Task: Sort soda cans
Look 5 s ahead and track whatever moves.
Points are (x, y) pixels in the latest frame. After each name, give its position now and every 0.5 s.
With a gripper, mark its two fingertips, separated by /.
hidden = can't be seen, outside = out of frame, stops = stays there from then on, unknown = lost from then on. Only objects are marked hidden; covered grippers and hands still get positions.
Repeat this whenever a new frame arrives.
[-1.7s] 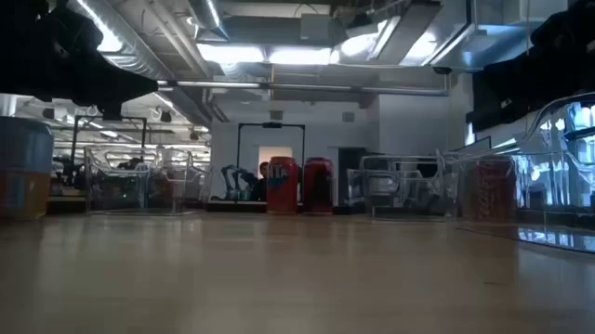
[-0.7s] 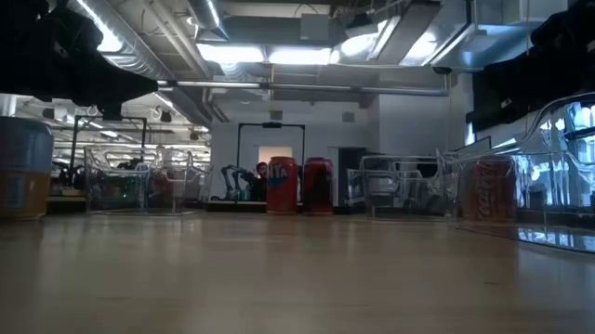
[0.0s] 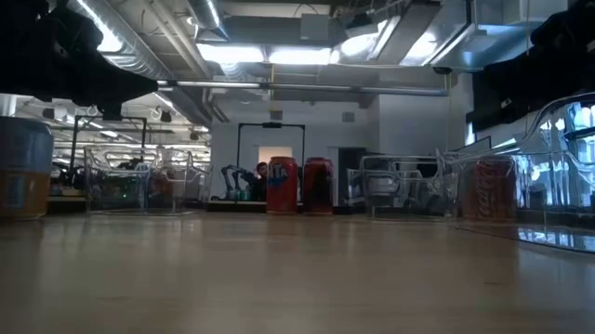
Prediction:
robot's left gripper: (157, 88)/(157, 88) (157, 88)/(157, 88) (160, 89)/(160, 89) (165, 78)/(165, 77) (185, 84)/(185, 84) (206, 85)/(206, 85) (189, 93)/(193, 92) (166, 130)/(172, 131) (145, 166)/(145, 170) (158, 172)/(155, 173) (175, 169)/(174, 169)

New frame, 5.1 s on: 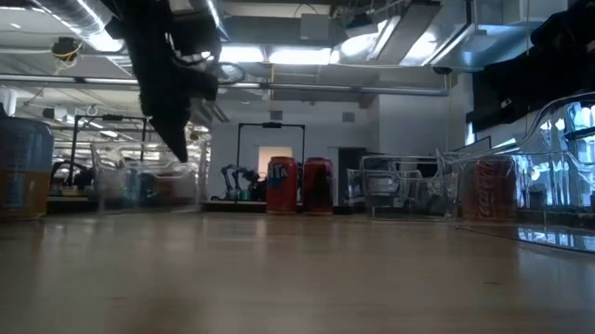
clear plastic bin: (150, 177) (150, 168) (119, 158) (86, 155) (85, 156) (95, 155) stops
robot's left gripper: (187, 162)/(187, 162) (206, 142)/(206, 141) (169, 145)/(169, 145) (19, 58)/(11, 48) outside (58, 60)/outside (222, 18)/outside (284, 67)/(285, 61) (288, 82)/(290, 74) (268, 96)/(269, 85) (263, 110)/(263, 103)
robot's right gripper: (482, 76)/(477, 80) (481, 76)/(477, 80) (482, 77)/(477, 81) (482, 77)/(477, 81) (481, 79)/(477, 83) (481, 79)/(477, 83) (481, 78)/(477, 82) (481, 78)/(476, 82) (481, 70)/(477, 75) (453, 44)/(453, 46) (413, 44)/(415, 45)

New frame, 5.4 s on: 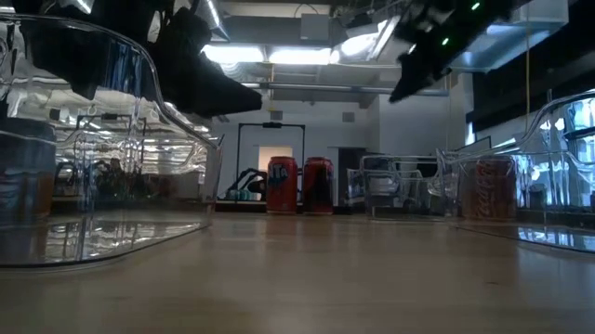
clear plastic bin: (400, 187) (400, 187) (400, 187) (400, 186) (400, 184) (393, 180) (377, 173) (363, 157) (366, 162) (370, 169) (370, 170)
robot's right gripper: (388, 107)/(390, 106) (388, 141)/(393, 146) (391, 142)/(393, 151) (385, 172)/(386, 175) (371, 167)/(371, 167) (353, 159)/(353, 159) (328, 137)/(328, 138) (311, 104)/(311, 105) (309, 90)/(309, 92) (281, 101)/(283, 112) outside/(308, 45)

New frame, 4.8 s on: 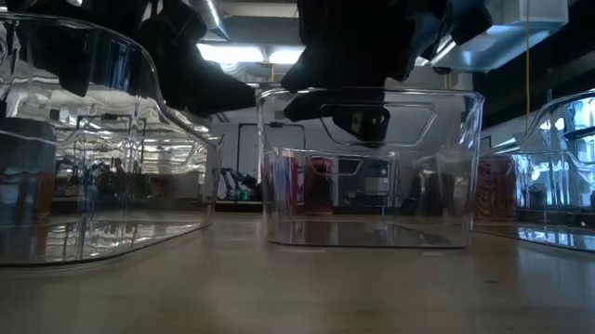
robot's left gripper: (258, 103)/(255, 95) (257, 109)/(253, 103) (256, 110)/(252, 103) (256, 112)/(252, 106) (255, 114)/(251, 108) (255, 114)/(251, 108) (255, 114)/(251, 108) stops
robot's right gripper: (284, 86)/(287, 111) (349, 9)/(348, 42) (365, 60)/(374, 61) (351, 83)/(360, 83) (339, 94)/(353, 93) (324, 97)/(345, 95) (311, 103)/(331, 106) (306, 142)/(327, 148) (305, 156)/(326, 163) (302, 170)/(322, 175) (302, 171)/(322, 177)

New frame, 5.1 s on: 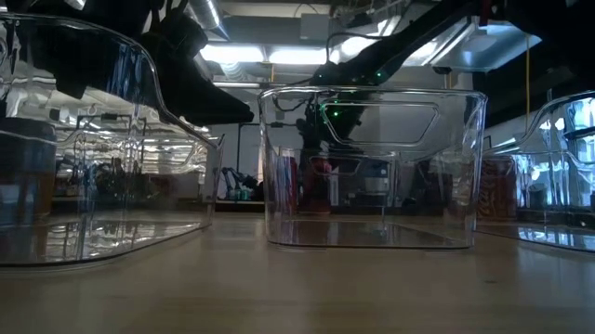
red and black soda can: (315, 186) (319, 151) (337, 110) (365, 80) (365, 127) (362, 166) (362, 174) stops
robot's right gripper: (303, 171)/(321, 176) (304, 153)/(321, 158) (317, 94)/(332, 103) (357, 50)/(363, 69) (344, 105)/(351, 118) (347, 146)/(358, 154) (351, 151)/(363, 160) (376, 97)/(392, 102) (434, 115)/(459, 107) (471, 148)/(498, 135) (474, 162)/(504, 152)

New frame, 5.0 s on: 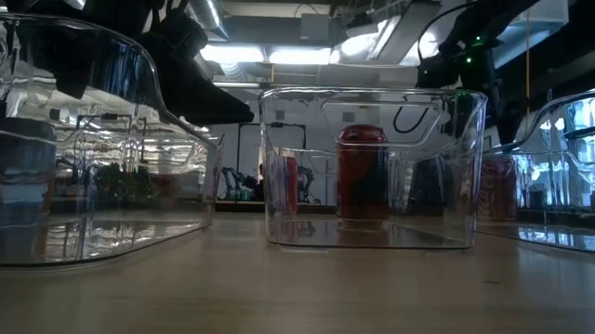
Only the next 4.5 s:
red Coca-Cola can: (494, 188) (494, 188) (494, 188) (454, 154) (407, 111) (371, 66) (358, 56) (372, 110) (376, 141) (379, 165)
robot's right gripper: (474, 162)/(504, 152) (476, 178)/(507, 168) (481, 184)/(506, 176) (446, 157)/(468, 152) (392, 99)/(412, 104) (363, 43)/(380, 63) (349, 25)/(355, 57) (365, 104)/(365, 116) (373, 146)/(372, 144) (376, 157)/(374, 151)

